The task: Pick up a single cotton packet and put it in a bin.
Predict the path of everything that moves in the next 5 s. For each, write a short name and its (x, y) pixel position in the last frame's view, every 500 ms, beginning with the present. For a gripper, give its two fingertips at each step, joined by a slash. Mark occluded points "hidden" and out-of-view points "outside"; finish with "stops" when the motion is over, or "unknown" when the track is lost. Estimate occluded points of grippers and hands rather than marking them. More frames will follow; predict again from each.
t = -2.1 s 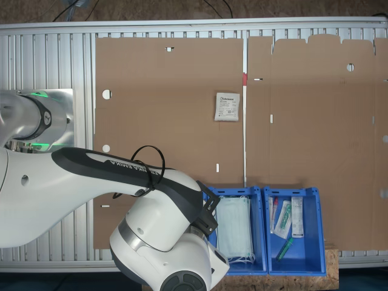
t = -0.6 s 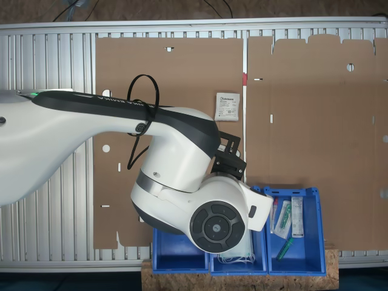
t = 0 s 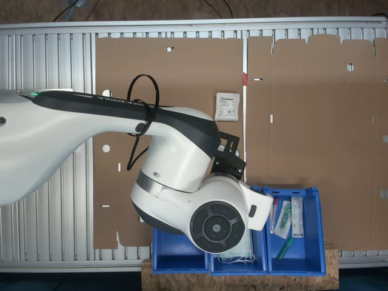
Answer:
gripper: (239, 186)/(207, 175) (239, 185)/(207, 175) (240, 184)/(207, 173) (247, 140)/(211, 136) (237, 93)/(201, 96) (220, 82)/(187, 86) (218, 83)/(186, 88) (223, 86)/(191, 90) (232, 89)/(202, 93) (242, 91)/(212, 94) (240, 95)/(212, 98)

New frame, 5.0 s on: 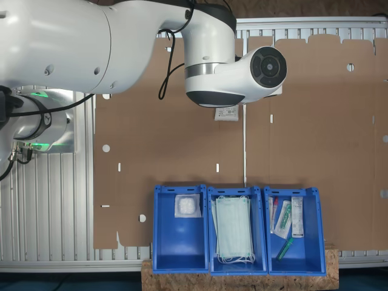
gripper: (240, 95)/(212, 98) (239, 100)/(212, 103) (240, 104)/(213, 106) (240, 106)/(214, 109) (241, 108)/(215, 111) (240, 109)/(214, 112) (238, 111)/(213, 113) (241, 110)/(216, 113) stops

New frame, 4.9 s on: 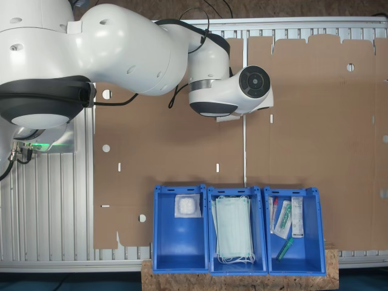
gripper: (242, 110)/(217, 113) (242, 110)/(217, 113) (242, 110)/(217, 113) (242, 110)/(217, 113) (241, 110)/(217, 113) (232, 111)/(228, 112) (232, 111)/(228, 112) (233, 111)/(229, 111) (242, 102)/(237, 103) (244, 107)/(238, 107) (238, 133)/(232, 133)

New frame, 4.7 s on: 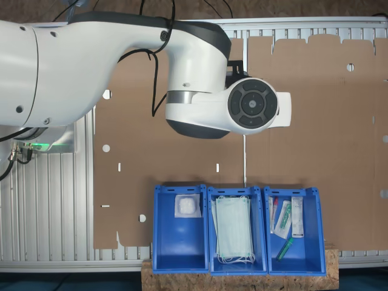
gripper: (241, 116)/(235, 116) (235, 148)/(229, 147) (220, 181)/(214, 180) (199, 194)/(193, 194) (188, 213)/(182, 213) (186, 225)/(181, 224) (188, 227)/(182, 226) (189, 228)/(184, 227) (190, 228)/(184, 227) (193, 229)/(181, 227) (202, 230)/(172, 226)

